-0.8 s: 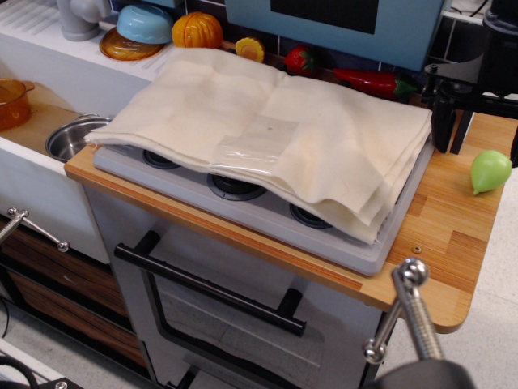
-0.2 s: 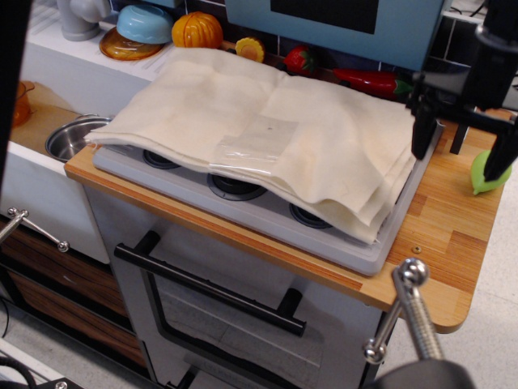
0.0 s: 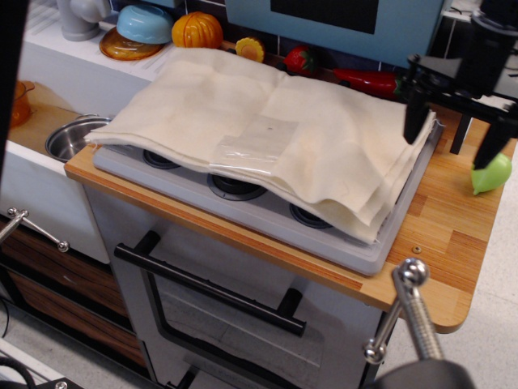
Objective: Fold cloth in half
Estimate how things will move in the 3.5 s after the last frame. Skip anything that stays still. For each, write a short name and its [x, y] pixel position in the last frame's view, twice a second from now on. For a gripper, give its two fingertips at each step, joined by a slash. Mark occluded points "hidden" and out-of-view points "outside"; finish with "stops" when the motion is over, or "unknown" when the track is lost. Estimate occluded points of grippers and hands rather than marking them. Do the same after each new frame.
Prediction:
cream cloth: [271, 134] [271, 134] [271, 134] [269, 133] [265, 133] [240, 108] [213, 88] [194, 88]
black robot gripper: [410, 143]/[478, 169] [366, 124]/[424, 156] [356, 142]/[410, 173] [359, 147]/[403, 174] [364, 148]/[389, 155] [325, 60]/[348, 68] [241, 15]/[263, 19] [172, 13]/[198, 20]

